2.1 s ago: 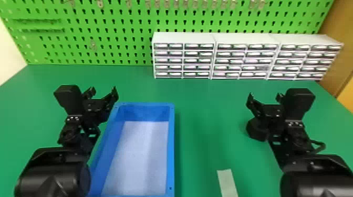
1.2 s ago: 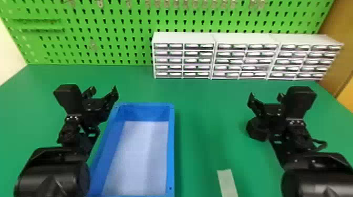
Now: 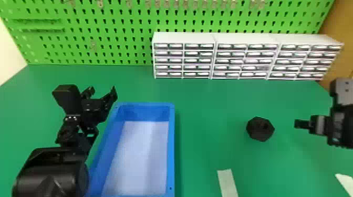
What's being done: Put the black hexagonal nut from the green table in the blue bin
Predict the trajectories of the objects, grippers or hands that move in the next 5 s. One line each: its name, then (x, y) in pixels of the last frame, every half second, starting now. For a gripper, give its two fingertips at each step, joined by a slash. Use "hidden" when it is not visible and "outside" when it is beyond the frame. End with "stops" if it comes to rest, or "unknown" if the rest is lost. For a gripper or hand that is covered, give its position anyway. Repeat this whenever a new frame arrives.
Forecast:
black hexagonal nut: (260, 129) (260, 129) (260, 129) (263, 131) (267, 133) (270, 135) (272, 125) (266, 100) (244, 77) (211, 75) (177, 83)
robot's right gripper: (300, 125)/(327, 130) (293, 129)/(317, 134) (277, 126)/(298, 129) (266, 126)/(287, 129) (270, 131)/(289, 133) (277, 135)/(285, 136) (278, 126)/(286, 127) (277, 94)/(285, 94) (250, 71)/(258, 70) (213, 66)/(220, 65) (179, 77)/(186, 76)

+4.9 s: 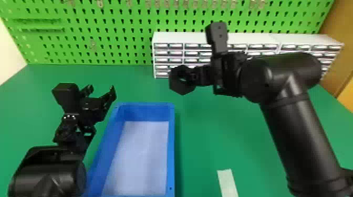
black hexagonal nut: (183, 80) (156, 94) (142, 113) (143, 127) (145, 135) (148, 142) stops
robot's right gripper: (186, 75)/(193, 74) (159, 89)/(165, 87) (144, 107)/(151, 105) (146, 121)/(152, 118) (146, 129)/(152, 126) (143, 130)/(158, 123) (139, 124)/(157, 116) (147, 94)/(166, 87) (193, 75)/(212, 70) (231, 71)/(252, 68) (256, 77)/(280, 73)

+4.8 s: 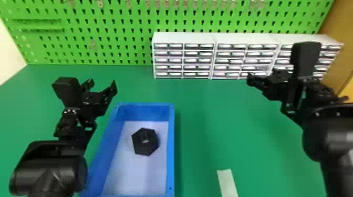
robot's right gripper: (249, 74)/(272, 70) (259, 79)/(283, 76) (262, 81)/(286, 78) (259, 87)/(283, 84) (262, 88)/(286, 87) (260, 89)/(284, 87) (259, 89)/(283, 87) (259, 89)/(282, 87) (257, 87)/(280, 85) (255, 87)/(278, 85) (256, 89)/(279, 88)

